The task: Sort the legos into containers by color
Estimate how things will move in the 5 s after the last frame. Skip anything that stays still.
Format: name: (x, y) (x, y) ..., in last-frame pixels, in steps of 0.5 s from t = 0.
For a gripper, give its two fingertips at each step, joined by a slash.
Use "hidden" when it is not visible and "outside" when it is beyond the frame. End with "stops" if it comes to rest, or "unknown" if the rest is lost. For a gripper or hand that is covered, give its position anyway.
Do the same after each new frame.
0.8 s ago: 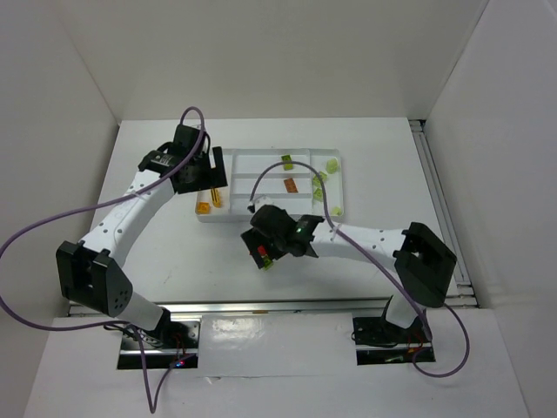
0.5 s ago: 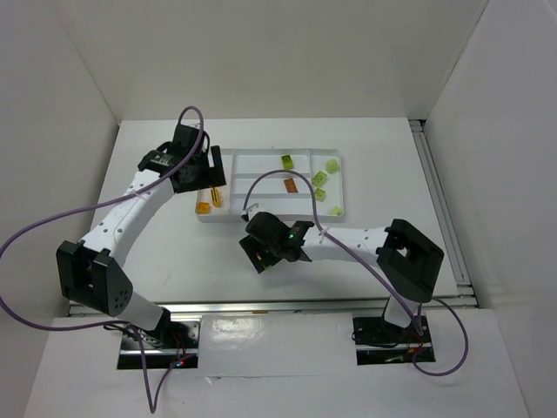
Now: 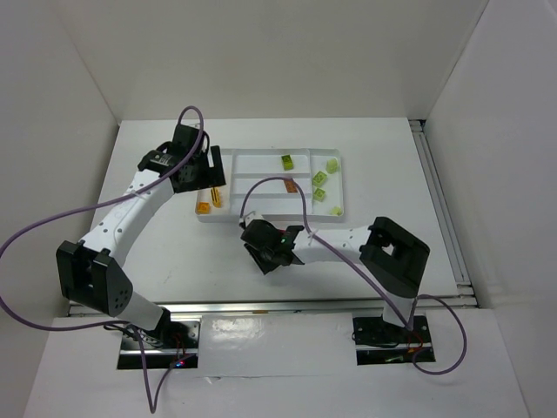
robot's left gripper: (194, 187)/(221, 182) (190, 186)/(217, 180) (185, 186)/(212, 180) (189, 188)/(216, 182) (200, 209)/(225, 204) (202, 201)/(227, 194) (202, 201)/(227, 195) (203, 201)/(228, 195) (203, 202)/(228, 196) (203, 202)/(228, 196) (198, 198)/(223, 192)
robot's right gripper: (263, 266)/(271, 259) (262, 169)/(273, 167) (260, 164)/(269, 162) (261, 158)/(280, 157) (273, 223)/(293, 215) (270, 245)/(292, 232) (270, 238)/(288, 227) (273, 241)/(282, 235) (265, 204)/(275, 200) (260, 207)/(280, 199) (258, 244)/(278, 229)

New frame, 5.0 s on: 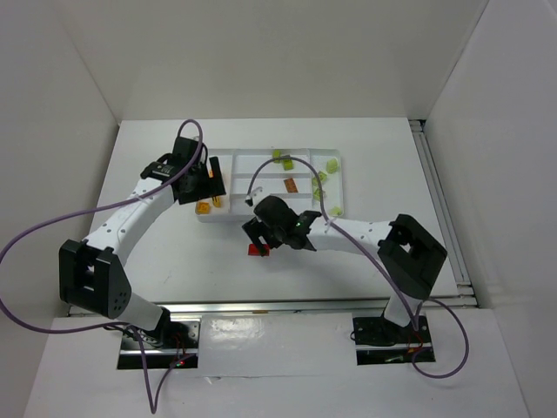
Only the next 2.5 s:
red lego brick: (259, 249) hidden hidden hidden (284, 205) (284, 205)
robot's right gripper: (258, 244)/(278, 229) (254, 257)/(267, 241) (261, 243)/(269, 236) (277, 199)/(287, 196) (270, 200)/(296, 193) (320, 174)/(351, 178)

